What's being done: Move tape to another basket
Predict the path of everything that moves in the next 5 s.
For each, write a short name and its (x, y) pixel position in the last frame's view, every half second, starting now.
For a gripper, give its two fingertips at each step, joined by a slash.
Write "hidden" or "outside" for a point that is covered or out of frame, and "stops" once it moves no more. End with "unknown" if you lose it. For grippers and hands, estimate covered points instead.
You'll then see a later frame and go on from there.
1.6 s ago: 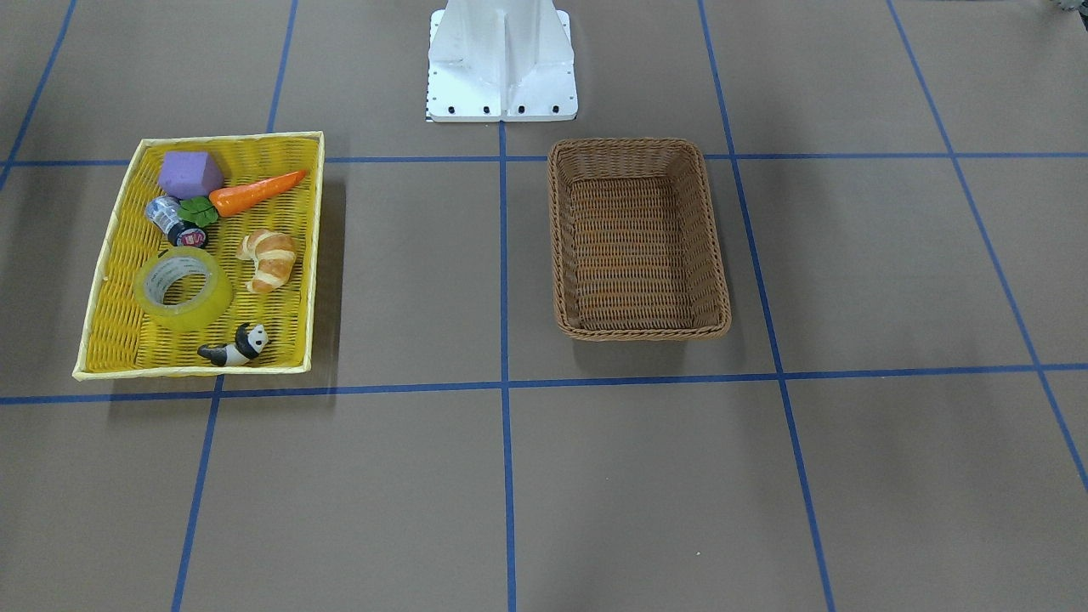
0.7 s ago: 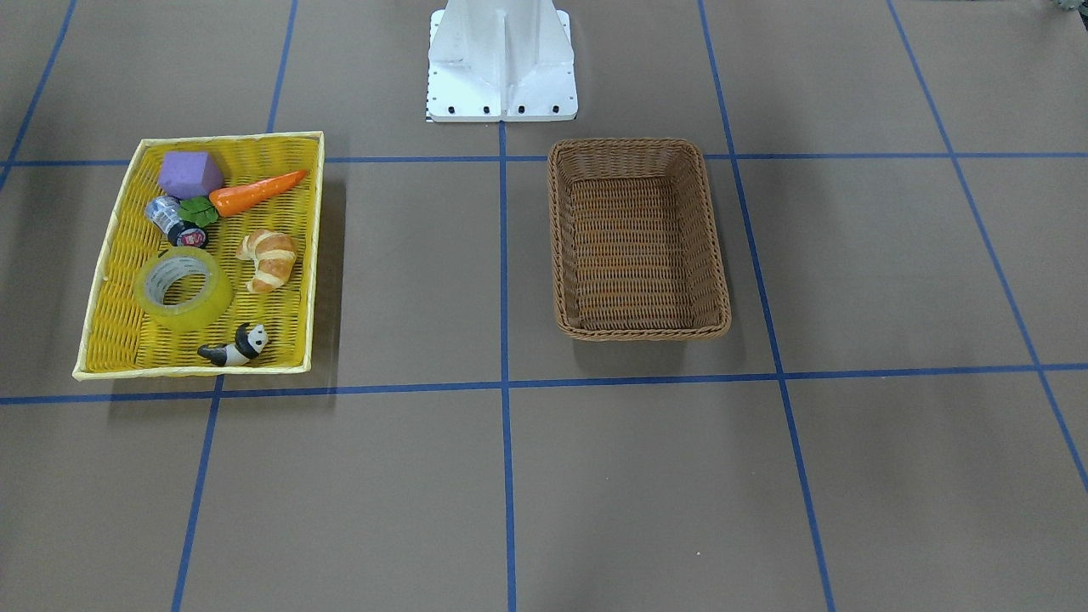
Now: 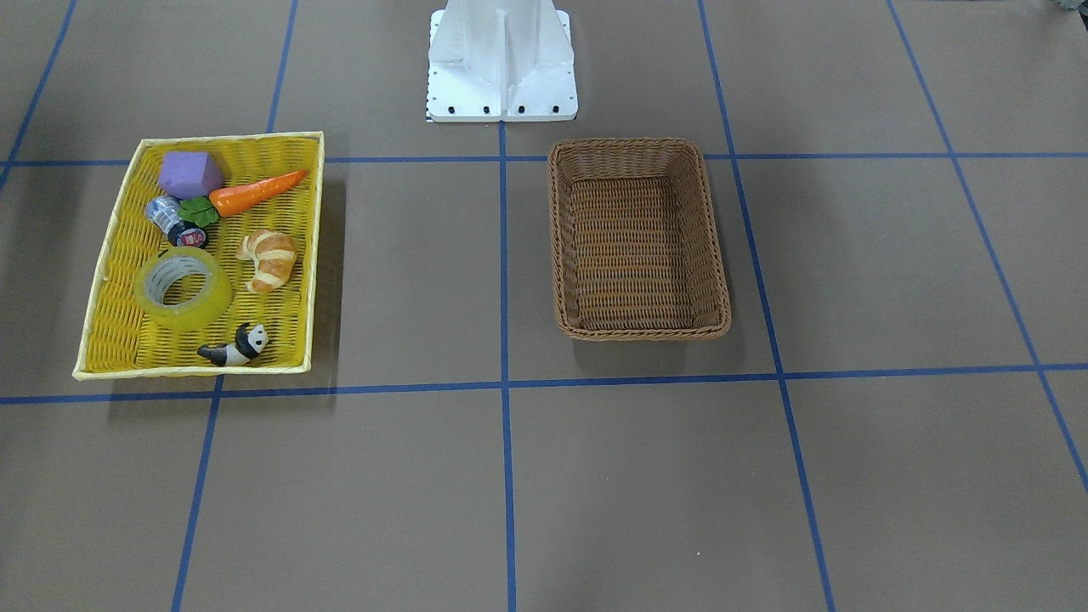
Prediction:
yellow tape roll: (184, 287) (184, 287) (184, 287) (184, 287) (184, 287) (183, 287) (159, 292) (135, 297) (201, 315) (276, 320) (375, 285)
robot's left gripper: outside outside outside outside outside outside outside outside outside (1044, 277)/(982, 247) (848, 228)/(799, 177)
robot's right gripper: outside outside (0, 285)/outside (128, 291)/(54, 324) (175, 282)/(112, 314) (181, 289)/(144, 309) (156, 303)/(141, 311) (81, 326)/(62, 334) (128, 350)/(109, 357) (260, 343)/(242, 351) (386, 312)/(370, 320)

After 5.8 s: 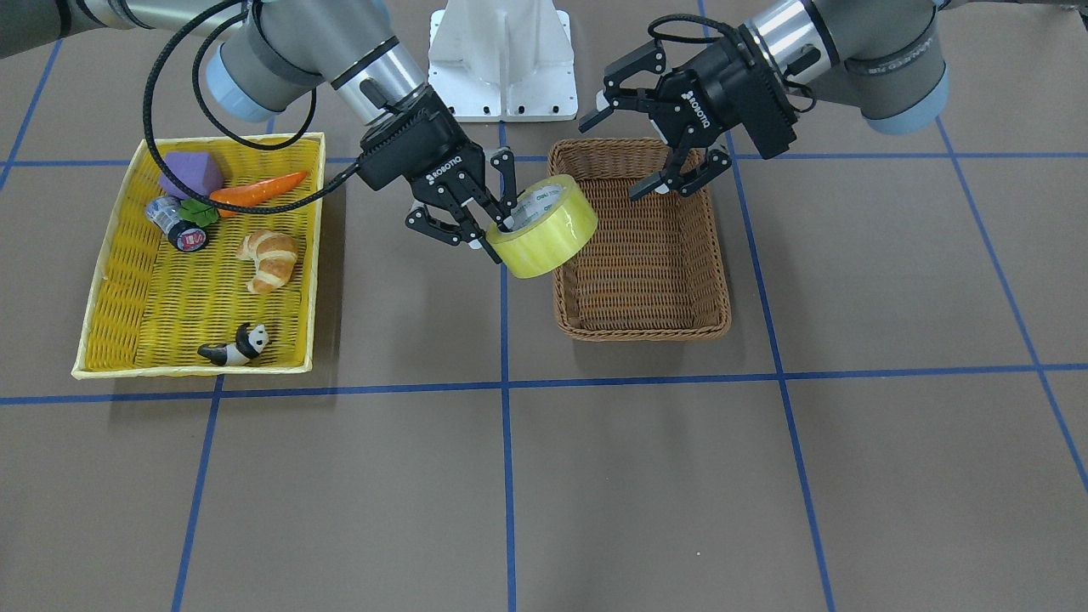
yellow tape roll: (542, 226) (551, 214) (559, 201) (564, 203) (568, 205) (573, 208) (575, 217) (577, 227) (586, 225) (598, 220) (608, 226)
robot's left gripper: (631, 193)/(585, 130) (631, 210)/(584, 151) (619, 214)/(571, 156) (606, 211)/(560, 157) (594, 207)/(566, 175) (602, 217)/(574, 188) (614, 215)/(593, 199) (602, 233)/(588, 224) (620, 231)/(608, 222) (622, 225)/(610, 215) (631, 231)/(620, 221)
robot's right gripper: (520, 248)/(505, 257) (530, 229)/(516, 239) (538, 222)/(524, 232) (542, 218)/(528, 228) (546, 173)/(498, 211) (486, 176)/(422, 220) (296, 294)/(214, 314) (51, 323)/outside outside stops

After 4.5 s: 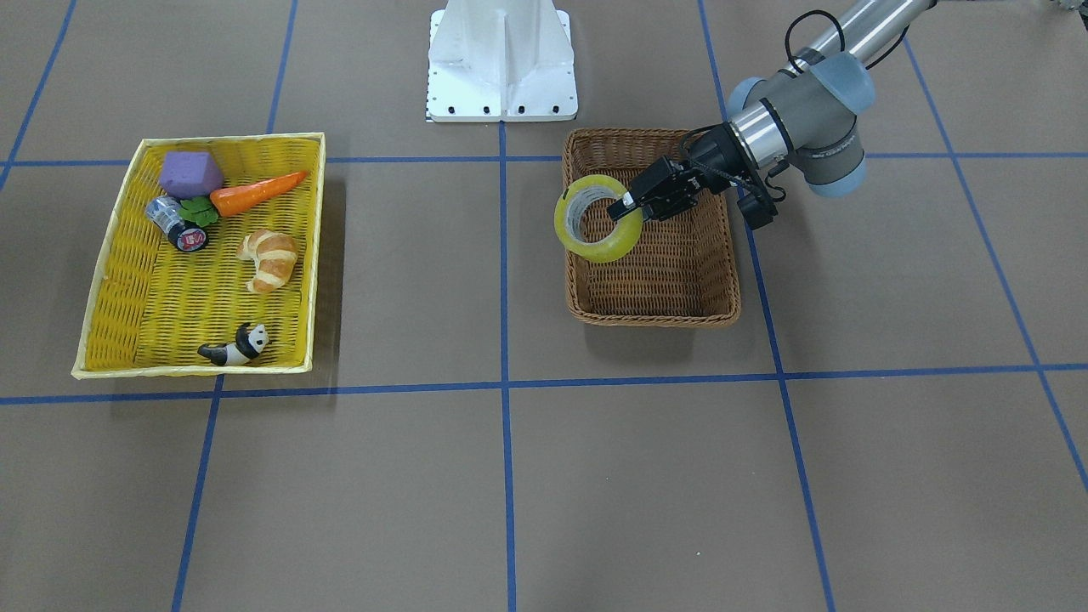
yellow tape roll: (598, 219) (609, 227) (621, 240) (634, 254) (644, 265) stops
robot's left gripper: (623, 225)/(611, 215) (632, 232)/(621, 222) (646, 256)/(633, 248) (687, 271)/(668, 255) (802, 314)/(781, 292) (986, 354)/(935, 336) outside/(1084, 318) outside outside outside outside

